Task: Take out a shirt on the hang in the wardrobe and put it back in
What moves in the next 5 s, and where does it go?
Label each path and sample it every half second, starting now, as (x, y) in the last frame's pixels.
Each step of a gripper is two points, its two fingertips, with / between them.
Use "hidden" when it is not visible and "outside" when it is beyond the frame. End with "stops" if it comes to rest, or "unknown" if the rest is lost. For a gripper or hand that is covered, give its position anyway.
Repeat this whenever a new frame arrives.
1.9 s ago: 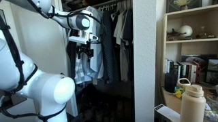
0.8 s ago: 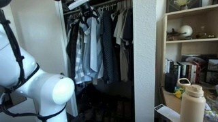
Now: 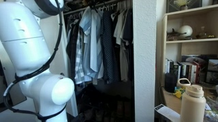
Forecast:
robot gripper: (96, 13)/(105, 7) (101, 12)/(110, 7) (102, 12)/(111, 7) (102, 12)/(111, 7) (102, 12)/(111, 7) (103, 12)/(112, 8) (104, 13)/(112, 9) (105, 13)/(112, 10) (107, 13)/(111, 11) (109, 13)/(110, 12) (109, 13)/(111, 13)

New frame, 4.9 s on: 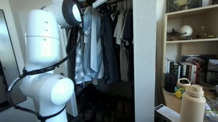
navy patterned shirt on hanger: (109, 46) (110, 46) (111, 45) (111, 45) (112, 45) (112, 44) (112, 44) (112, 43) (112, 42) (112, 41) (111, 40)
robot gripper: (109, 13)/(110, 13) (110, 13)/(111, 13) (111, 13)/(112, 12) (112, 12)/(113, 12) (112, 12)/(114, 11) (113, 12)/(114, 11) (113, 12)/(114, 11) (112, 11)/(114, 10) (112, 9)/(113, 8) (111, 7)/(112, 6) (109, 5)/(111, 5)

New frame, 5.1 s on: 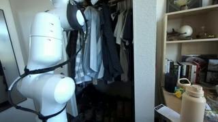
navy patterned shirt on hanger: (111, 40) (109, 40) (105, 41) (103, 42) (104, 41) (102, 42) (96, 42) (89, 43) (85, 45) (85, 45) (87, 45)
robot gripper: (109, 5)/(110, 4) (106, 3)/(107, 3) (103, 1)/(104, 1) outside outside outside outside outside outside outside outside

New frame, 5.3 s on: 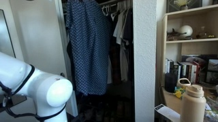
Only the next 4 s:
navy patterned shirt on hanger: (89, 46) (96, 45) (102, 44) (106, 42) (108, 41) (109, 41) (109, 41) (108, 42) (107, 43)
robot gripper: outside outside (98, 4)/(100, 4) (104, 4)/(106, 3) (109, 4)/(110, 3) (111, 5)/(112, 4) (108, 6)/(111, 4) (105, 6)/(110, 4) (101, 7)/(108, 3)

